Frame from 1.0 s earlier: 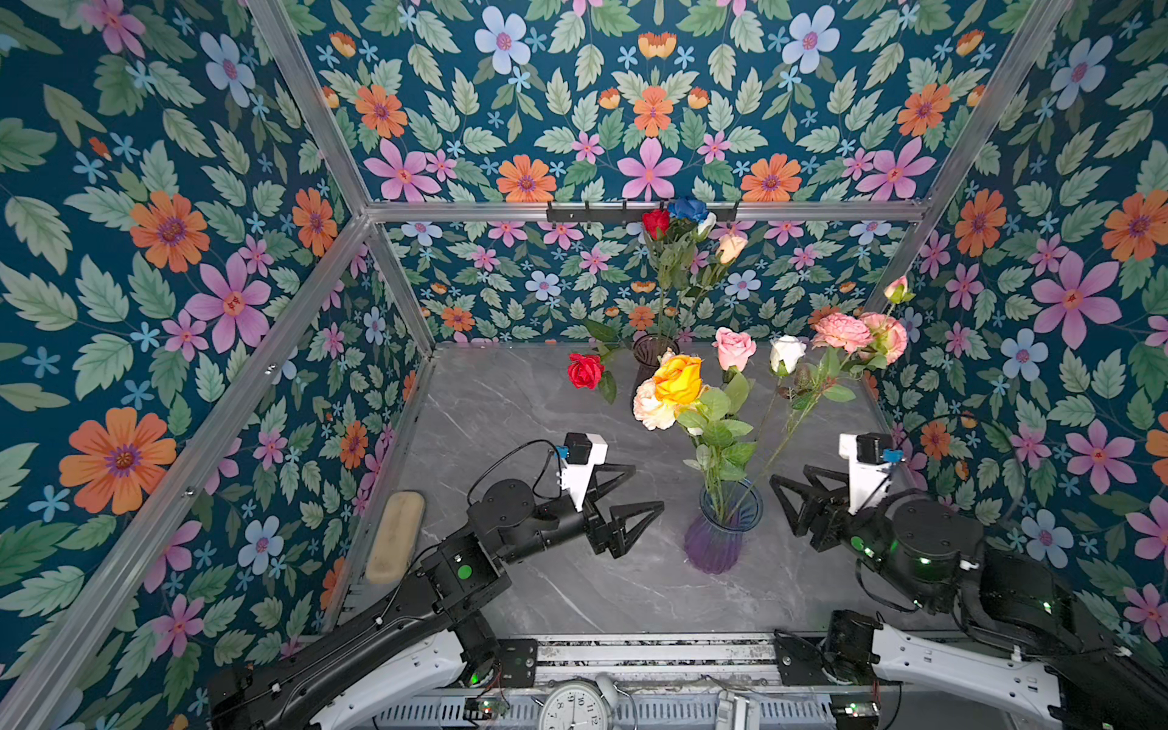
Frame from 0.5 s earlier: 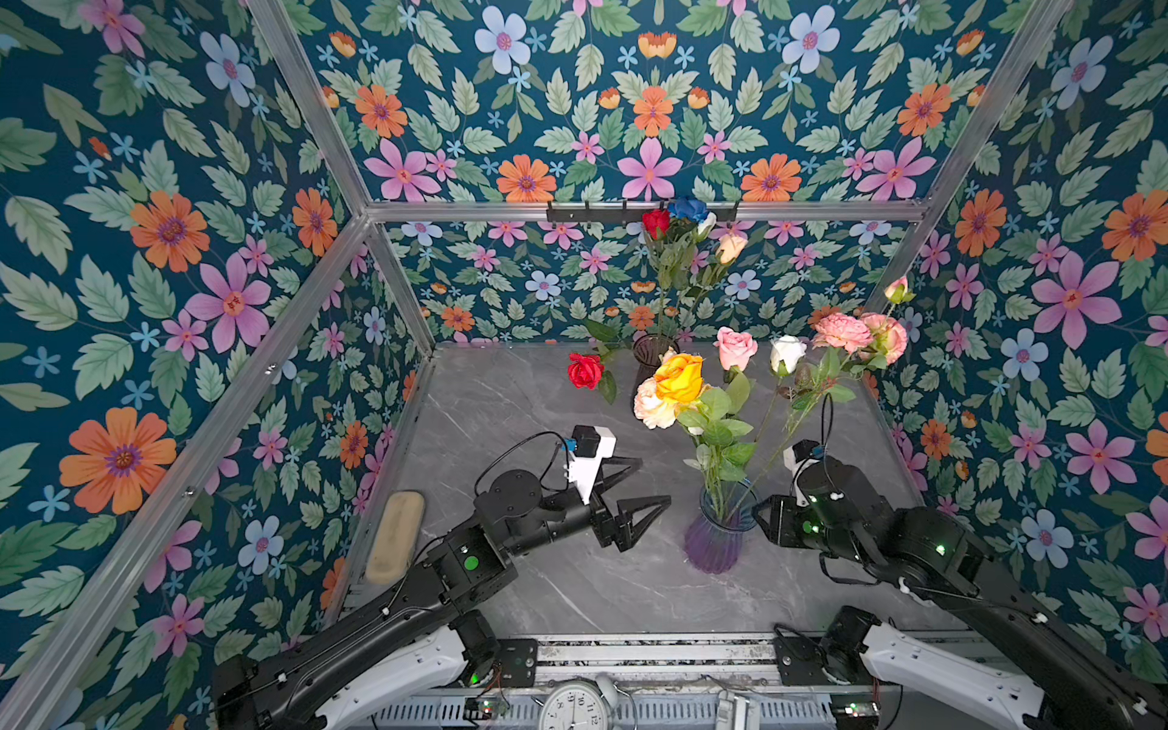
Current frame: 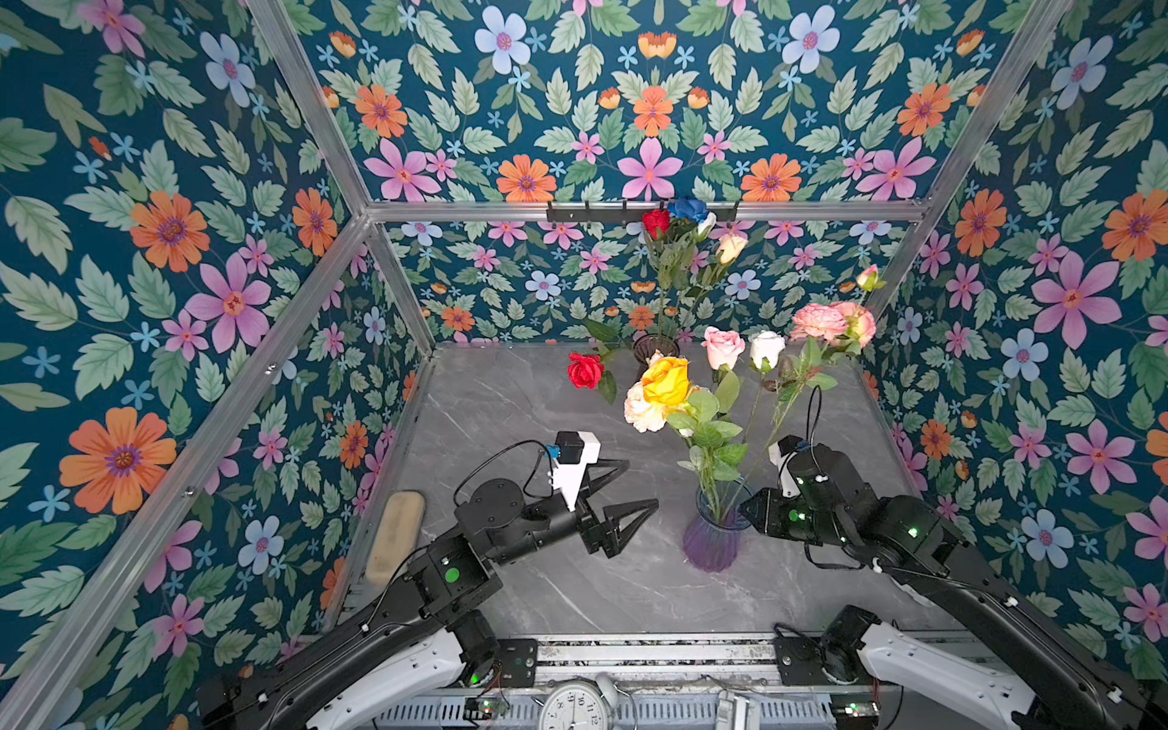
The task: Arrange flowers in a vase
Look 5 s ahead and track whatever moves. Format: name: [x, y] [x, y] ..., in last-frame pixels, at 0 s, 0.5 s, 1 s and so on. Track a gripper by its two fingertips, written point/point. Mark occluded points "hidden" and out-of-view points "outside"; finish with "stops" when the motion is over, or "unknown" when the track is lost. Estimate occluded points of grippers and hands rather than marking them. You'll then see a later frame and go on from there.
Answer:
purple-blue glass vase with roses: [717, 526] [729, 515] [734, 466] [739, 414] stops
robot's left gripper: [630, 465]/[658, 503] [624, 469]/[653, 506] [614, 470]/[644, 510] [605, 469]/[636, 510] [606, 470]/[638, 510] [609, 470]/[641, 509] [608, 470]/[640, 509] [607, 470]/[639, 510] [608, 469]/[639, 509] [600, 458]/[639, 494] [555, 461]/[586, 467]
robot's right gripper: [742, 508]/[751, 510] [746, 499]/[748, 500] [774, 445]/[777, 447] [773, 387]/[775, 389] [778, 386]/[781, 388] [776, 392]/[778, 393] [772, 385]/[778, 390] [770, 383]/[781, 391] [763, 382]/[793, 405] [789, 394]/[829, 418] [814, 477]/[857, 502]

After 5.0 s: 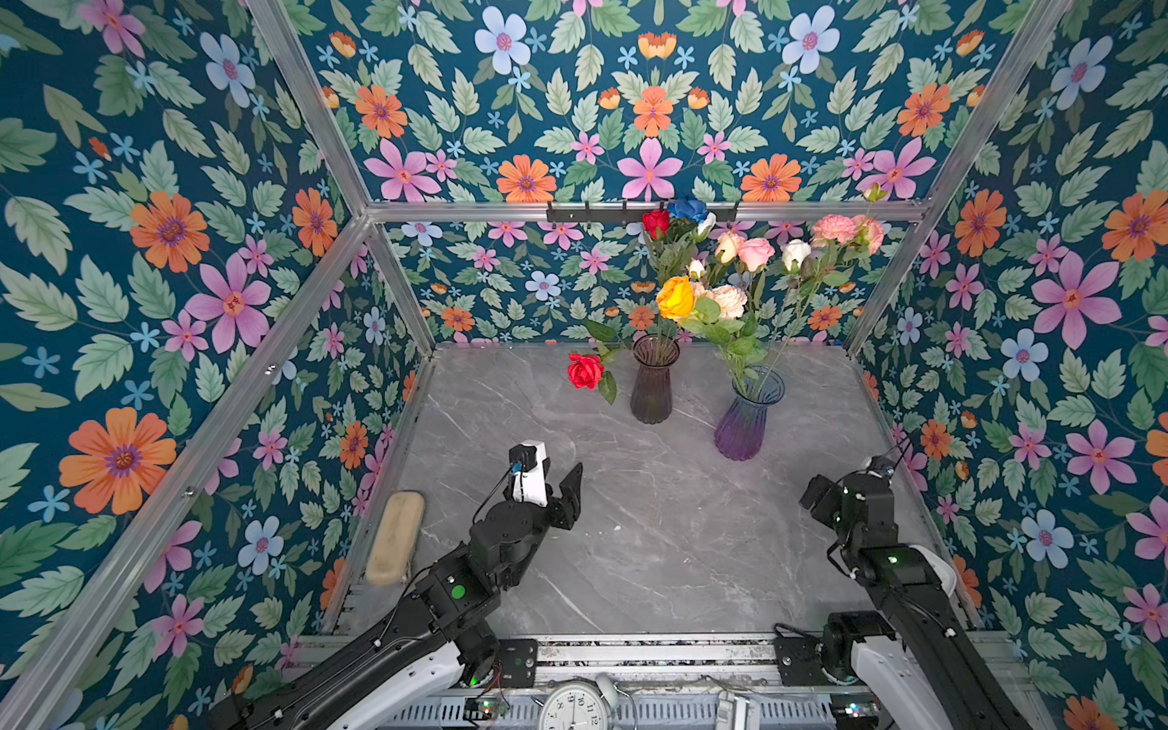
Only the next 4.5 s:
robot's left gripper: [551, 461]/[583, 466] [499, 465]/[546, 453] [485, 476]/[533, 464] [473, 466]/[524, 453] [463, 470]/[509, 460] [433, 466]/[477, 447] [442, 445]/[488, 432] [463, 440]/[508, 436] stops
robot's right gripper: [814, 480]/[857, 505] [837, 476]/[883, 503] [819, 459]/[864, 480] [783, 443]/[829, 450] stops

